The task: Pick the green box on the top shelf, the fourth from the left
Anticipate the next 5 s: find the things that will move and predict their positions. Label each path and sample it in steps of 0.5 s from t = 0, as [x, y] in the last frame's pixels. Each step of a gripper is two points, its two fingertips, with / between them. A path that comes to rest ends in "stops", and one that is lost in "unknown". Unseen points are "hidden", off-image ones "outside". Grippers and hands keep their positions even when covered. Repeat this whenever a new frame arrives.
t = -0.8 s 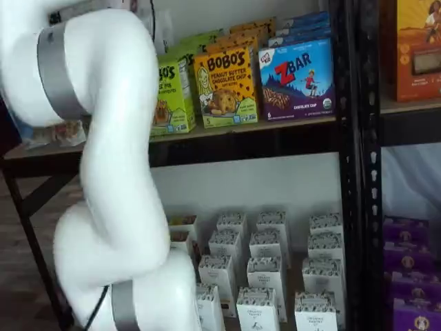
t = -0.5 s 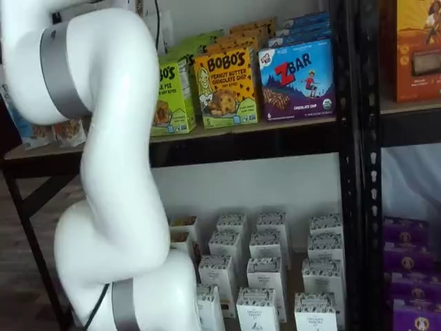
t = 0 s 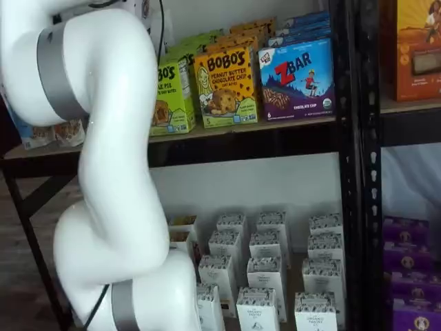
robot gripper: [132, 61]/[146, 54] [138, 62]/[153, 53] [144, 63]/[160, 53] [151, 66]/[167, 54] [157, 72]/[173, 59] [162, 77]/[176, 64] [165, 82]/[177, 71] [168, 85]/[177, 76] stops

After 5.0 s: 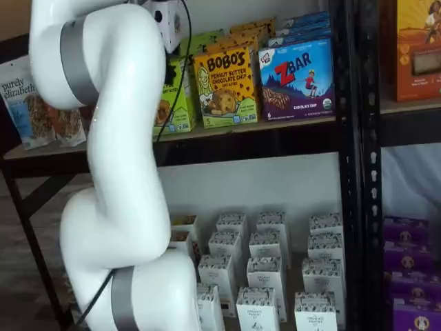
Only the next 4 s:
green Bobo's apple pie box: [165, 97] [165, 97] [165, 97] [165, 97] [165, 96] [163, 97] [158, 101] [154, 103] [151, 105]
robot gripper: [170, 84]/[176, 78] [170, 85]/[176, 79] [170, 85]/[176, 79] [170, 85]/[176, 79] [168, 85]/[174, 78] [166, 86]/[172, 79] [162, 89]/[168, 82] [157, 91]/[163, 85] [154, 92]/[161, 85]

